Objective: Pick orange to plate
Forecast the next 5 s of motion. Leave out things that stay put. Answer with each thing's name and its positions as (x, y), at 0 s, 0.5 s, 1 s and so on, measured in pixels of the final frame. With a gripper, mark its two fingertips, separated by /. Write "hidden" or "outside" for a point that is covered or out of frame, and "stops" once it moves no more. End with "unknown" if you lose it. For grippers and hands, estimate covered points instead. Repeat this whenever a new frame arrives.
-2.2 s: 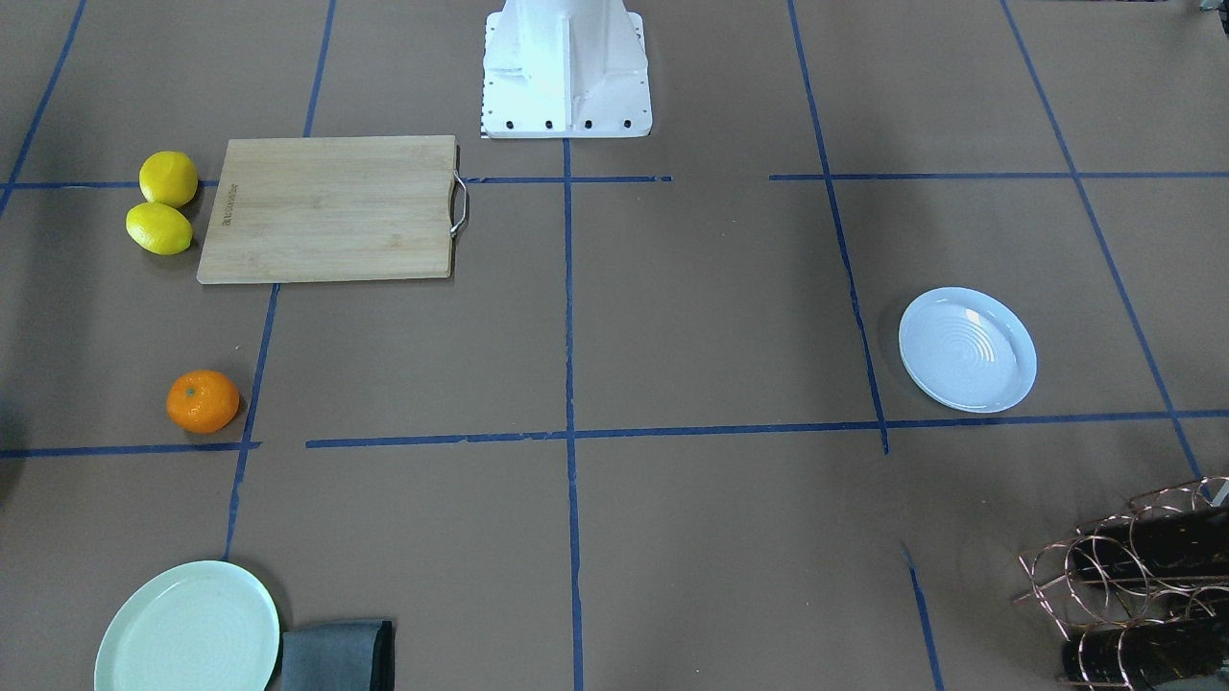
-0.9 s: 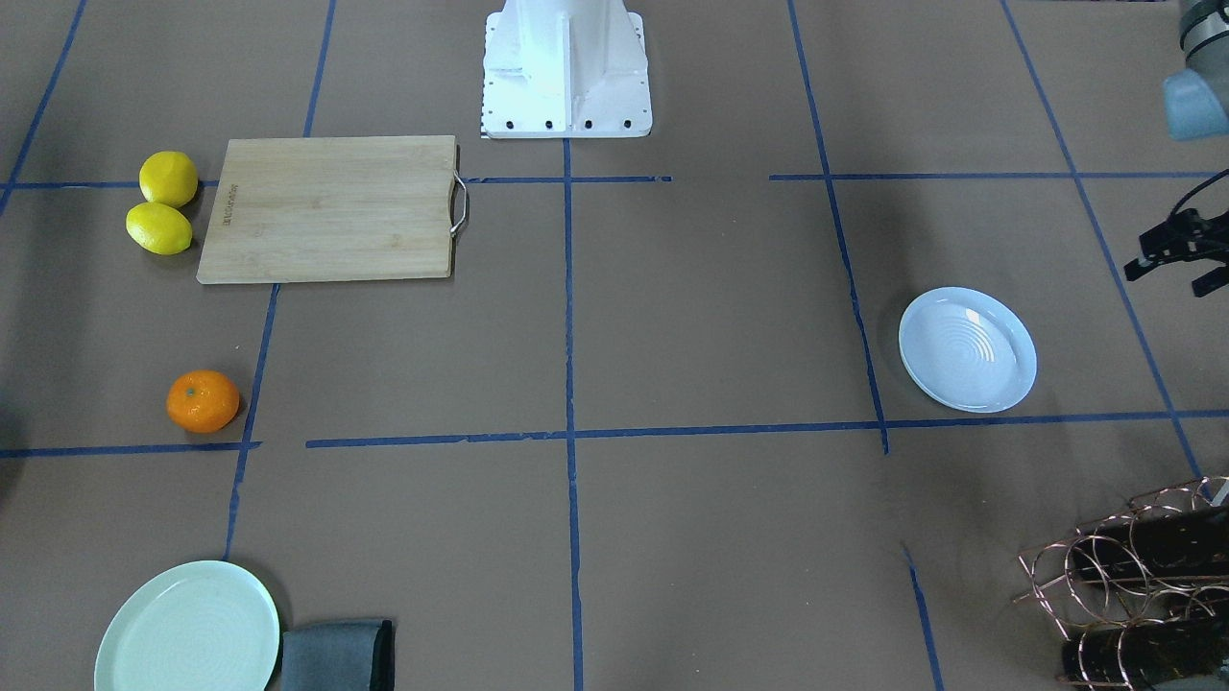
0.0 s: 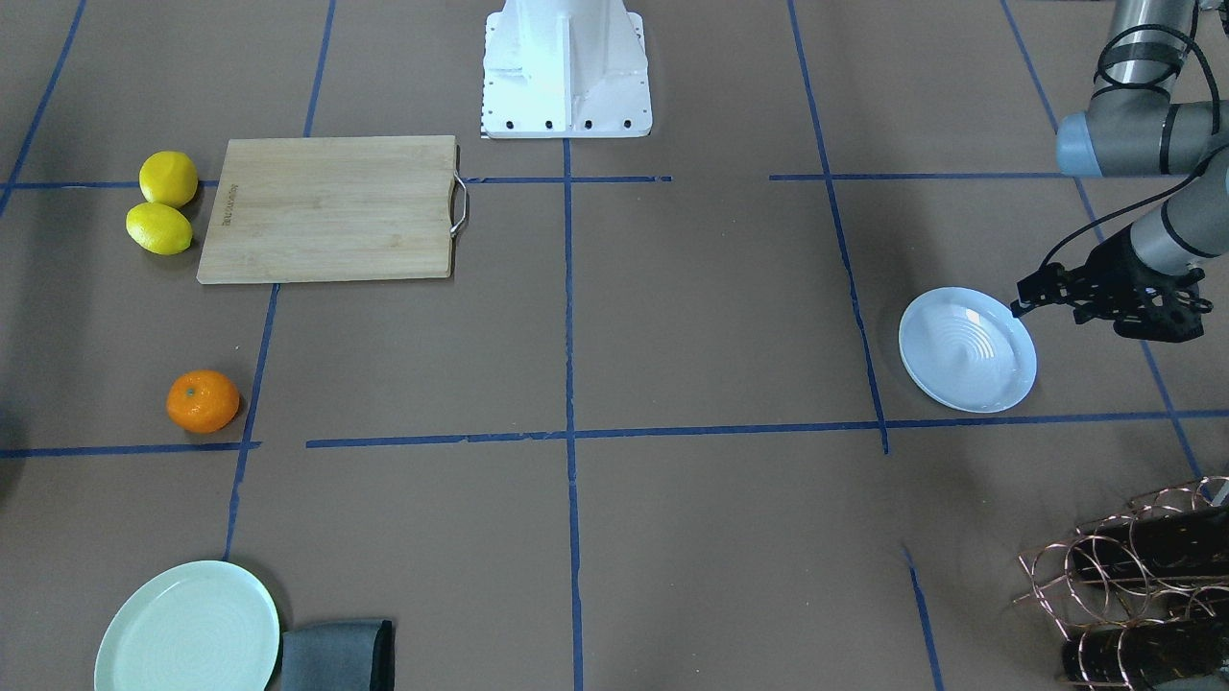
pale blue plate: (968, 349) (968, 349) (968, 349) (968, 349) (956, 349) (906, 346) (803, 341) (686, 335) (568, 329) (557, 330) (555, 332)
robot's left gripper: (1073, 319)/(1015, 312) (1055, 330)/(1000, 324) (1036, 334)/(1012, 332) (1029, 338)/(1011, 336) (1018, 337)/(1014, 337) (977, 342)/(976, 342) (815, 340)/(814, 340) (656, 319)/(655, 319) (626, 326)/(625, 325) (629, 327)/(607, 324) (648, 323)/(587, 311)
robot's right gripper: outside outside outside outside outside outside outside outside outside outside (162, 332)/(80, 340)

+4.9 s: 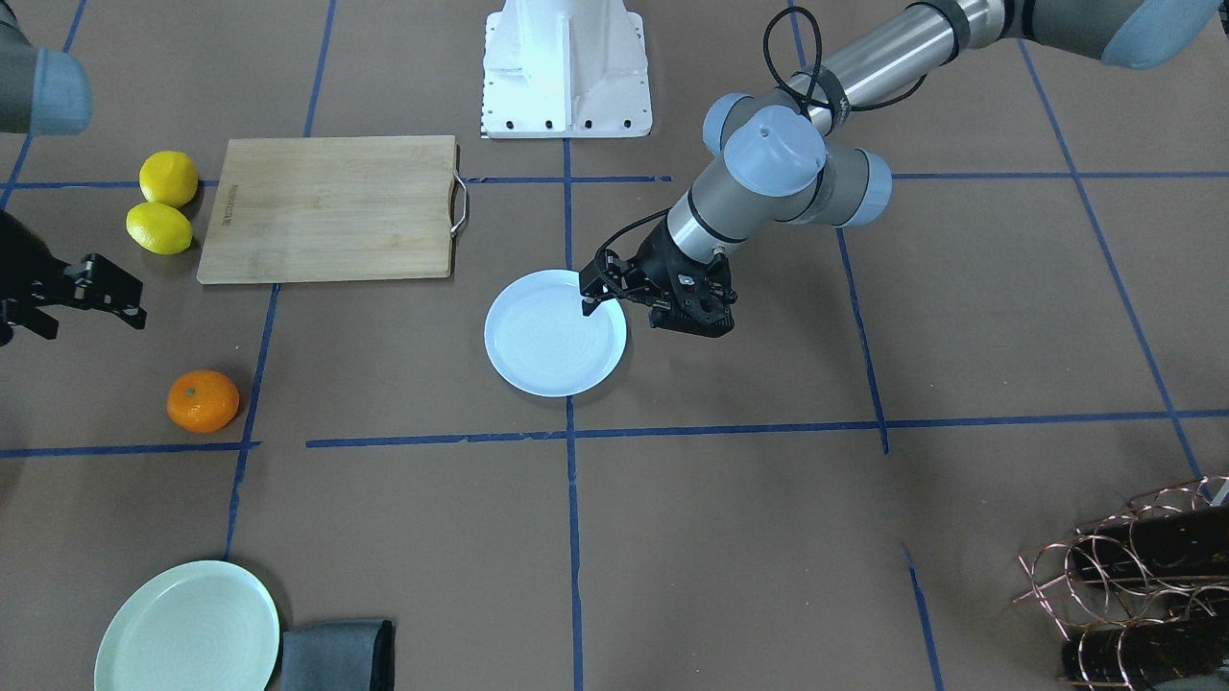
orange: (202, 401) (202, 401) (202, 401) (202, 401) (315, 378) (452, 350) (549, 320) stops
robot's left gripper: (647, 323)/(587, 311) (651, 324)/(589, 312) (652, 325)/(591, 313) (652, 325)/(590, 312) (662, 322)/(599, 306) (726, 325)/(663, 307) (768, 334)/(704, 316) (769, 336)/(706, 318) (770, 336)/(707, 319) (813, 350)/(748, 333) (1053, 373)/(974, 347)
robot's right gripper: (135, 322)/(52, 332) (214, 383)/(139, 389) (237, 392)/(166, 399) (245, 396)/(180, 402) (279, 399)/(220, 406) (473, 358)/(418, 364) (583, 317)/(531, 323) (588, 318)/(537, 323) (585, 322)/(532, 326) (560, 313)/(493, 318) (340, 306)/(263, 316)

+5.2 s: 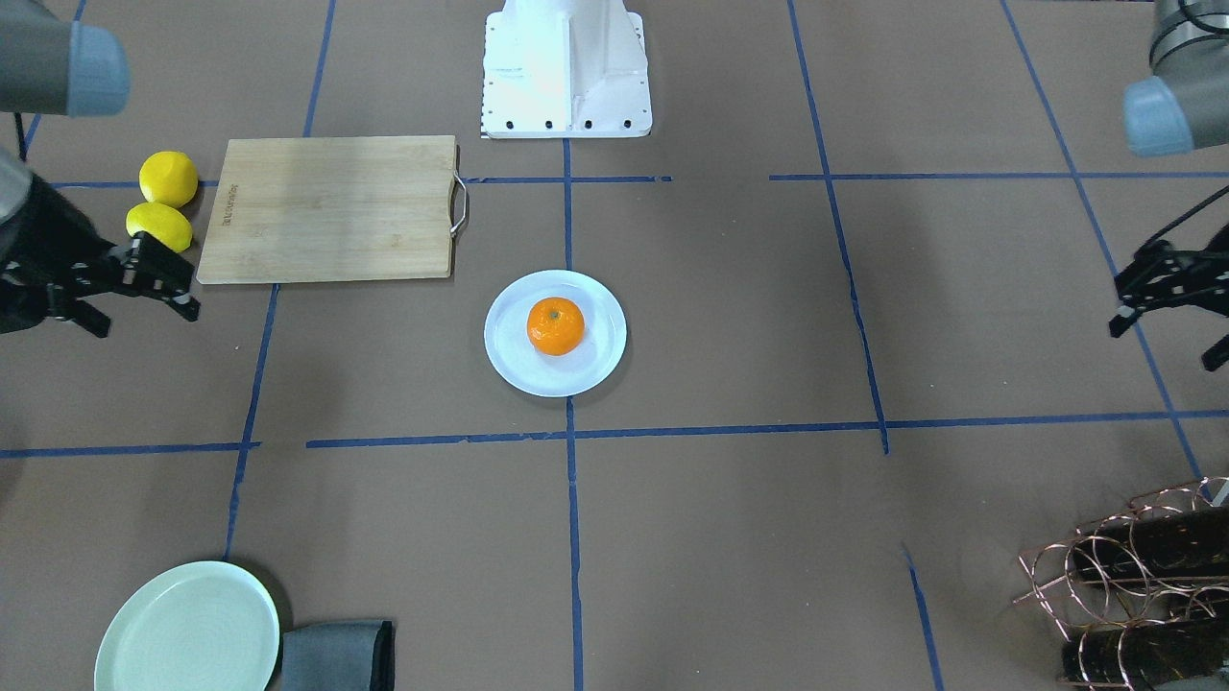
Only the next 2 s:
robot's left gripper: (1187, 366)/(1102, 335) outside outside outside outside
robot's right gripper: (208, 316)/(125, 331) outside outside outside outside

